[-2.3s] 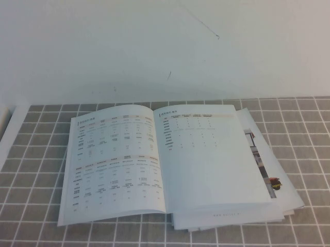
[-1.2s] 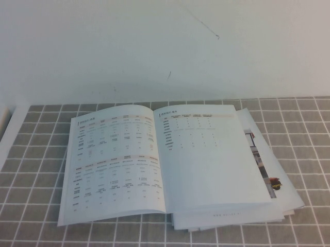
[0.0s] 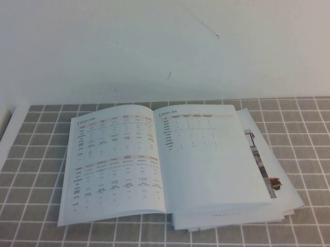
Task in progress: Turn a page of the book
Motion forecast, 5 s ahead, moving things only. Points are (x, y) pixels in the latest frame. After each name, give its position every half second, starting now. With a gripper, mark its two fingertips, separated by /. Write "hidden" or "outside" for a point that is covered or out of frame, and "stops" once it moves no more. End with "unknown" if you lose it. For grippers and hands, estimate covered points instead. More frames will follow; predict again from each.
robot's left gripper: outside outside outside outside outside outside outside outside outside (24, 143)/(24, 143) (108, 122)/(108, 122)
robot's right gripper: outside outside outside outside outside outside outside outside outside outside (305, 117)/(305, 117)

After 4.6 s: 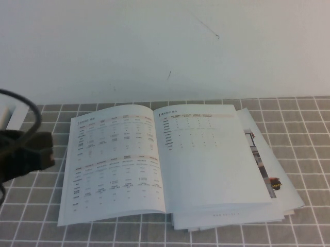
open white book: (161, 163) (161, 163) (162, 164) (162, 165) (162, 165) (162, 165) (165, 165) (169, 165) stops
white printed book page: (207, 157) (207, 157) (207, 157) (207, 156) (207, 156) (207, 156) (211, 156) (215, 156) (208, 154) (197, 151) (187, 148)
robot's left gripper: (44, 137)/(44, 137) (119, 127)/(119, 127) (133, 155)/(133, 155) (138, 167)/(138, 167) (139, 168)/(139, 168) (141, 167)/(141, 167) (146, 170)/(146, 170) (150, 172)/(150, 172) stops
robot's right gripper: outside (289, 123)/(289, 123) (249, 126)/(249, 126) (237, 150)/(251, 147) (228, 153)/(241, 153) (231, 156)/(244, 155) (219, 169)/(226, 170) (225, 157)/(232, 158) (240, 160)/(251, 160) (217, 159)/(226, 161) (204, 151)/(210, 155)

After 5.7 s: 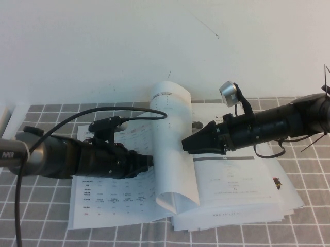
open white book: (170, 163) (180, 163) (181, 162) (181, 162) (181, 162) (179, 161) (175, 158) (163, 150) stops
white printed book page: (174, 144) (174, 140) (173, 141) (173, 141) (173, 141) (173, 141) (173, 140) (197, 140) (208, 158) stops
robot's left gripper: (152, 173)/(152, 173) (161, 168)/(161, 168) (160, 155)/(160, 155) (154, 172)/(154, 172) (183, 224)/(183, 224) (174, 209)/(174, 209) (163, 198)/(163, 198) (153, 190)/(153, 190) (173, 170)/(173, 170) (123, 146)/(123, 146) (93, 156)/(93, 156)
robot's right gripper: (183, 145)/(187, 149) (181, 139)/(186, 143) (181, 138)/(185, 143) (181, 138)/(185, 143) (181, 138)/(185, 143) (181, 139)/(186, 144) (181, 139)/(186, 144) (209, 140)/(214, 138) (225, 153)/(228, 152) (226, 162)/(226, 162) (265, 158)/(265, 158)

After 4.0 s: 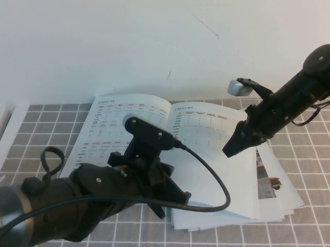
open white book: (163, 152) (163, 152) (163, 152) (163, 153) (163, 153) (163, 153) (163, 153) (156, 152) (143, 152) stops
white printed book page: (208, 158) (208, 158) (208, 158) (208, 158) (208, 158) (209, 158) (209, 158) (202, 158) (189, 157) stops
stack of white brochures: (229, 171) (229, 171) (229, 171) (229, 171) (229, 171) (229, 171) (229, 171) (219, 171) (207, 170) stops
robot's left gripper: (173, 170)/(173, 170) (123, 146)/(123, 146) (93, 156)/(93, 156) (131, 174)/(131, 174) (116, 174)/(116, 174) (149, 188)/(149, 188) (112, 154)/(112, 154) (120, 169)/(120, 169) (133, 171)/(133, 171) (127, 150)/(127, 150) (123, 155)/(123, 155)
robot's right gripper: (225, 153)/(228, 152) (226, 162)/(226, 162) (265, 158)/(265, 158) (266, 158)/(266, 158) (214, 148)/(214, 148) (258, 154)/(258, 154) (288, 163)/(288, 163) (275, 174)/(275, 174) (273, 155)/(273, 155) (242, 141)/(242, 141) (223, 147)/(223, 147)

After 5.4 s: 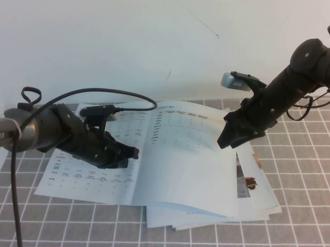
open white book: (143, 154) (145, 155) (154, 157) (156, 157) (158, 157) (159, 156) (160, 153) (160, 151) (161, 149) stops
white printed book page: (189, 157) (191, 155) (201, 152) (202, 151) (204, 150) (201, 146) (188, 132) (178, 120) (190, 120) (192, 121) (192, 121)
robot's left gripper: (127, 164)/(127, 164) (134, 164)/(134, 164) (145, 164)/(145, 164) (150, 171)/(150, 171) (154, 170)/(154, 170) (154, 169)/(154, 169) (154, 169)/(154, 169) (154, 169)/(154, 169) (152, 148)/(152, 148) (165, 141)/(165, 141) (230, 189)/(230, 189)
robot's right gripper: (220, 144)/(229, 144) (227, 154)/(241, 154) (234, 161)/(248, 161) (210, 146)/(222, 149) (228, 156)/(241, 155) (232, 158)/(246, 158) (200, 139)/(211, 143) (184, 109)/(191, 115) (182, 103)/(188, 109) stops

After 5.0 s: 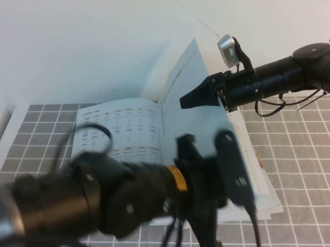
white printed book page: (192, 121) (191, 120) (181, 118) (164, 115) (148, 116) (136, 131) (124, 146) (117, 153) (118, 149) stops
robot's left gripper: (230, 189)/(230, 189) (256, 204)/(256, 204) (235, 160)/(235, 160) (186, 140)/(186, 140) (165, 162)/(165, 162) (165, 168)/(165, 168) (152, 188)/(152, 188) (160, 179)/(160, 179) (136, 101)/(136, 101) (123, 161)/(123, 161) (98, 133)/(98, 133)
robot's right gripper: (182, 103)/(188, 110) (181, 101)/(187, 108) (182, 88)/(188, 96) (188, 65)/(194, 69) (208, 126)/(215, 124) (209, 157)/(209, 157) (215, 162)/(215, 162) (214, 152)/(214, 152) (276, 48)/(276, 48) outside outside

